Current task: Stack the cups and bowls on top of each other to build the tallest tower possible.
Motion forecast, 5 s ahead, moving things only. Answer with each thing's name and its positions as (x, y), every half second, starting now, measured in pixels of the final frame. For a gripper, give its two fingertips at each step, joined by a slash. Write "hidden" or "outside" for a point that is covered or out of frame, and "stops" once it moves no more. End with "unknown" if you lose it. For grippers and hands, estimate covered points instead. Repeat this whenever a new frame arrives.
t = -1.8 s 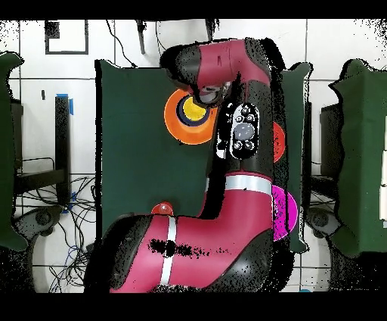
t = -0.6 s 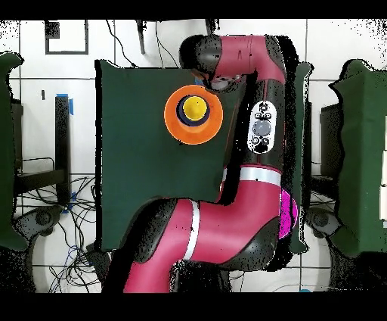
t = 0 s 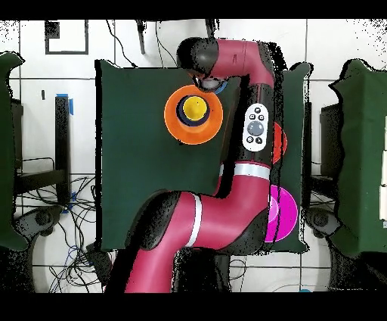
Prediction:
gripper: (211, 81)/(215, 81) (205, 82)/(217, 79) (203, 81)/(215, 78) (199, 84)/(210, 82) (196, 83)/(208, 81) (193, 76)/(205, 73) (191, 70)/(203, 68) (192, 71)/(203, 69) (187, 76)/(198, 74) (194, 72)/(194, 72) (199, 73)/(199, 73)

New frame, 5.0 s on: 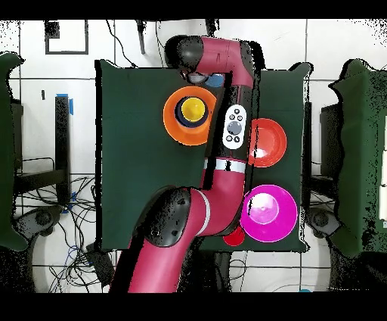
light blue cup: (212, 72) hidden hidden hidden (223, 79) (207, 97) (198, 107) (191, 116) (195, 117) (205, 113) (209, 101)
gripper: (200, 74)/(200, 74) (216, 74)/(216, 74) (229, 64)/(229, 64) (230, 64)/(230, 64) (207, 84)/(207, 84) (195, 102)/(195, 102) (183, 114)/(183, 114) (169, 123)/(169, 123) (180, 125)/(180, 125) (194, 118)/(194, 118) (196, 105)/(196, 105)

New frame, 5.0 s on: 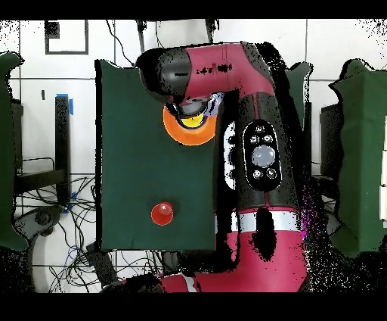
light blue cup: (209, 101) (206, 99) (207, 102) (203, 107) (192, 113) (187, 115) (189, 111) (191, 108) (191, 106) (189, 106) (184, 106)
gripper: (196, 104)/(196, 104) (194, 103)/(194, 103) (196, 104)/(196, 104) (194, 111)/(194, 111) (182, 121)/(182, 121) (179, 123)/(179, 123) (185, 117)/(185, 117) (187, 112)/(187, 112) (186, 109)/(186, 109) (182, 107)/(182, 107) (175, 108)/(175, 108)

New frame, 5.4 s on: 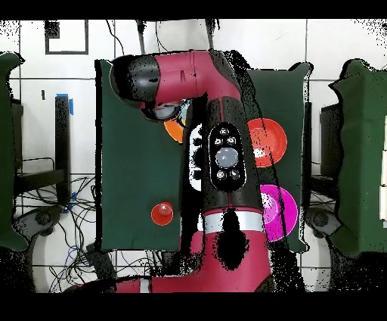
light blue cup: (181, 107) hidden hidden hidden hidden hidden hidden (157, 83) stops
gripper: (169, 110)/(176, 106) (168, 110)/(181, 104) (169, 111)/(182, 105) (171, 109)/(183, 104) (171, 105)/(183, 100) (182, 107)/(186, 105) (188, 107)/(188, 107) (193, 106)/(193, 106) (193, 106)/(193, 106) (189, 107)/(189, 107) (190, 113)/(190, 113)

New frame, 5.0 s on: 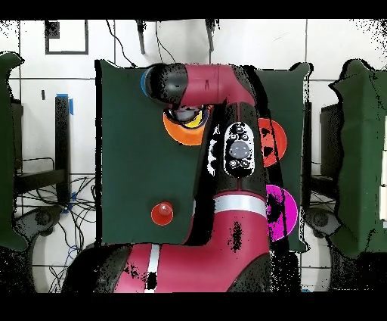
gripper: (190, 113)/(190, 113) (193, 119)/(193, 119) (193, 124)/(193, 124) (193, 128)/(193, 128) (193, 128)/(193, 128) (194, 121)/(194, 121) (196, 109)/(196, 109) (196, 108)/(196, 108) (199, 108)/(199, 108) (197, 108)/(197, 108) (191, 110)/(191, 110)

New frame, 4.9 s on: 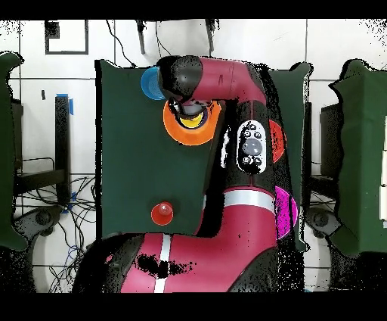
gripper: (192, 109)/(192, 109) (189, 113)/(189, 113) (188, 116)/(188, 116) (183, 113)/(183, 113) (160, 104)/(160, 104) (137, 97)/(141, 97) (139, 101)/(152, 99) (152, 97)/(164, 97) (155, 95)/(167, 95) (155, 94)/(167, 93) (156, 87)/(168, 86)

